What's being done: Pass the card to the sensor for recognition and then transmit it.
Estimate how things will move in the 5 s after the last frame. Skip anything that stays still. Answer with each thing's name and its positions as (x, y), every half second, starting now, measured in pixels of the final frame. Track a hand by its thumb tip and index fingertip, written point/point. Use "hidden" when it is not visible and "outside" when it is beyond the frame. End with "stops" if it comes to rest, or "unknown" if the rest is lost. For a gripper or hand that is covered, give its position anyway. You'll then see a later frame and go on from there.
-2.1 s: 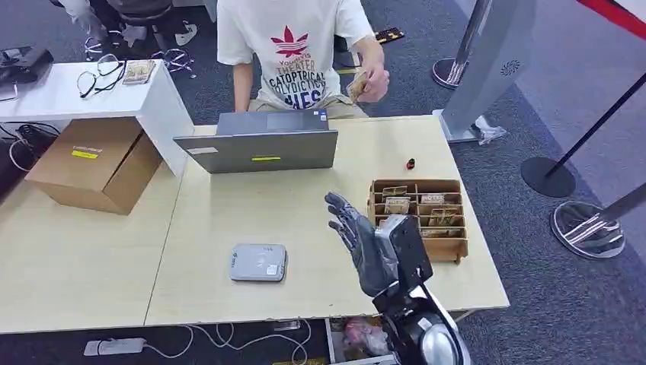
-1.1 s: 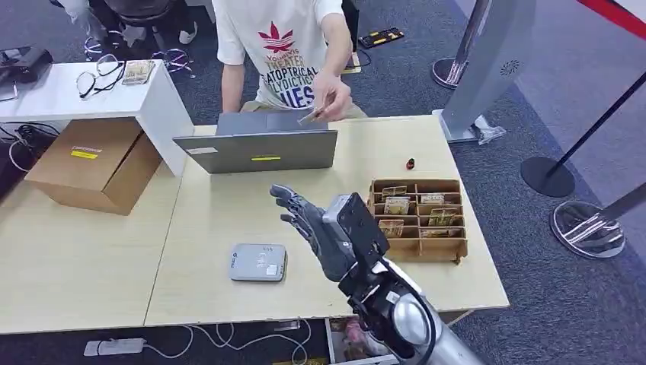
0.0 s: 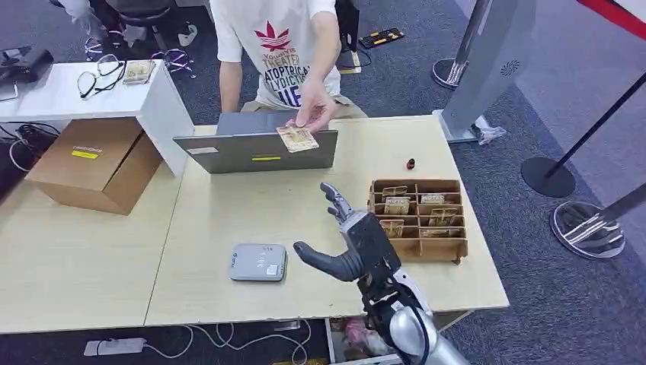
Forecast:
tan printed card: (297, 138) (307, 155) (316, 168) (321, 172) (328, 171) (336, 170) (334, 168) (330, 166) (332, 163) (342, 156) (352, 149)
robot hand: (298, 246)/(324, 186) (307, 211)/(344, 145) (318, 190)/(359, 121) (331, 188)/(362, 127) (342, 182)/(360, 143) (353, 177)/(359, 160) (347, 179)/(362, 149) (336, 182)/(367, 130) (334, 179)/(369, 123) (345, 166)/(367, 133) (356, 153)/(365, 143)
human hand on the right: (300, 124)/(306, 131) (312, 140)/(318, 147) (321, 154)/(327, 160) (326, 158)/(333, 164) (331, 156)/(338, 162) (335, 154)/(343, 159) (335, 153)/(343, 159) (335, 152)/(341, 159) (338, 150)/(345, 156) (347, 145)/(357, 149) (356, 139)/(368, 142)

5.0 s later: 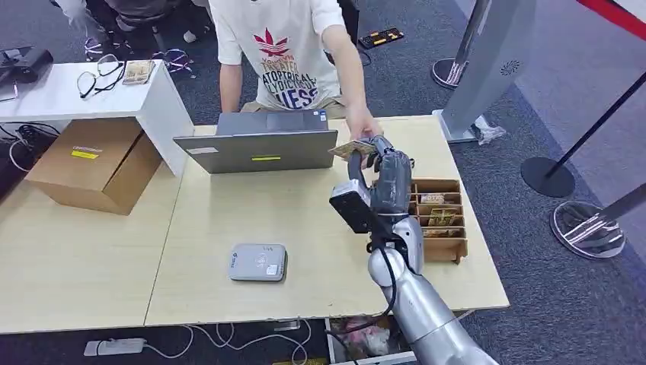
tan printed card: (352, 149) (321, 165) (281, 201) (278, 231) (283, 250) (272, 262) (260, 262) (265, 257) (269, 262) (271, 264) (273, 257)
robot hand: (356, 153)/(365, 143) (326, 168)/(337, 154) (286, 203)/(294, 184) (280, 229)/(288, 212) (285, 248)/(293, 231) (272, 262)/(278, 246) (260, 263)/(265, 246) (266, 258)/(273, 240) (269, 262)/(275, 245) (270, 265)/(275, 248) (272, 257)/(278, 240)
human hand on the right: (356, 139)/(368, 142) (360, 139)/(369, 144) (360, 147)/(369, 151) (359, 151)/(368, 153) (359, 154)/(367, 155) (358, 155)/(366, 157) stops

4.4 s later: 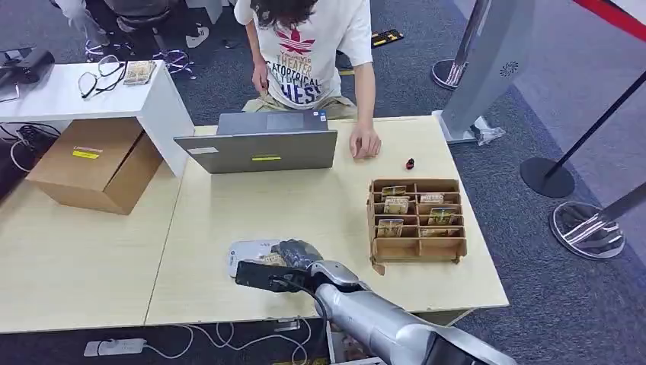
tan printed card: (271, 264) (271, 262) (284, 234) (306, 167) (372, 92) (391, 73) (381, 92) (371, 113) (367, 124) stops
robot hand: (270, 265)/(275, 248) (270, 263)/(275, 247) (284, 232)/(290, 214) (311, 169)/(324, 150) (378, 94)/(395, 81) (394, 79)/(409, 65) (384, 96)/(398, 79) (374, 113)/(397, 82) (374, 126)/(424, 68) (381, 160)/(420, 99) (384, 193)/(406, 134)
human hand on the left: (268, 86)/(263, 95) (265, 87)/(261, 96) (274, 80)/(270, 89) (273, 79)/(266, 87) (262, 73)/(253, 78) (258, 78)/(251, 87) (254, 73)/(248, 83) (254, 69)/(246, 80) (273, 73)/(267, 82) (298, 78)/(291, 87) (299, 89)/(292, 99)
human hand on the right: (353, 154)/(361, 157) (353, 154)/(361, 156) (353, 154)/(361, 156) (354, 153)/(361, 156) (354, 153)/(361, 156) (369, 122)/(382, 125) (363, 115)/(371, 129) (358, 113)/(363, 132) (358, 122)/(369, 129) (355, 125)/(372, 130) (354, 128)/(373, 133)

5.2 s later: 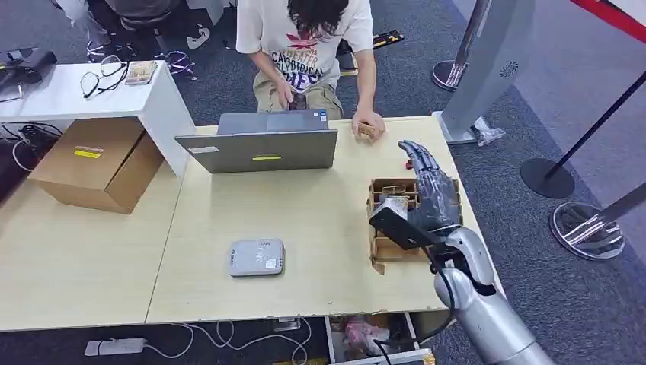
robot hand: (385, 202)/(402, 143) (388, 207)/(388, 196) (387, 225)/(388, 199) (385, 224)/(386, 195) (387, 223)/(386, 191) (389, 222)/(388, 195) (389, 224)/(387, 202) (387, 227)/(386, 212) (380, 234)/(379, 220) stops
human hand on the left: (293, 96)/(287, 107) (284, 105)/(273, 112) (280, 105)/(275, 113) (283, 106)/(276, 113) (282, 106)/(276, 113) (284, 106)/(275, 112) (287, 106)/(276, 112) stops

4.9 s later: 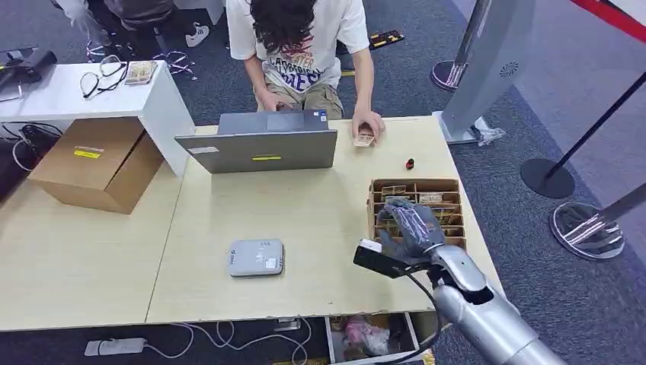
robot hand: (382, 232)/(380, 216) (386, 231)/(383, 212) (390, 226)/(387, 204) (395, 225)/(390, 203) (398, 227)/(395, 214) (397, 227)/(394, 215) (396, 224)/(393, 213) (401, 212)/(398, 201) (408, 196)/(406, 186) (415, 182)/(414, 172) (429, 163)/(428, 153)

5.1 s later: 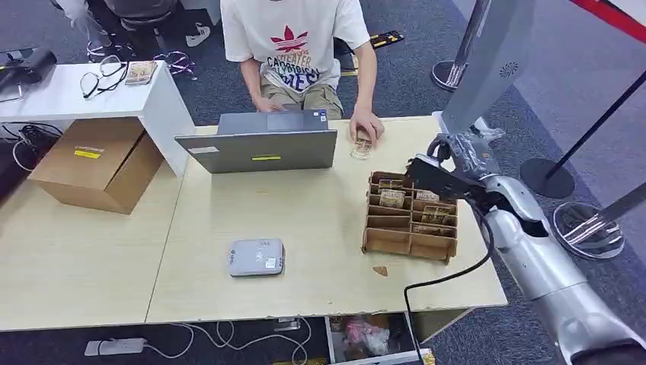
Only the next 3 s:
tan printed card: hidden hidden hidden hidden (364, 134) (363, 140) (362, 147)
robot hand: (432, 159)/(431, 149) (427, 126)/(427, 115) (422, 93)/(424, 81) (415, 95)/(424, 79) (398, 101)/(424, 64) (398, 117)/(436, 66) (403, 135)/(450, 74)
human hand on the right: (353, 138)/(372, 142) (369, 123)/(375, 133) (385, 107)/(378, 123) (385, 108)/(375, 119) (365, 125)/(371, 132) (362, 134)/(371, 140) (364, 140)/(372, 145)

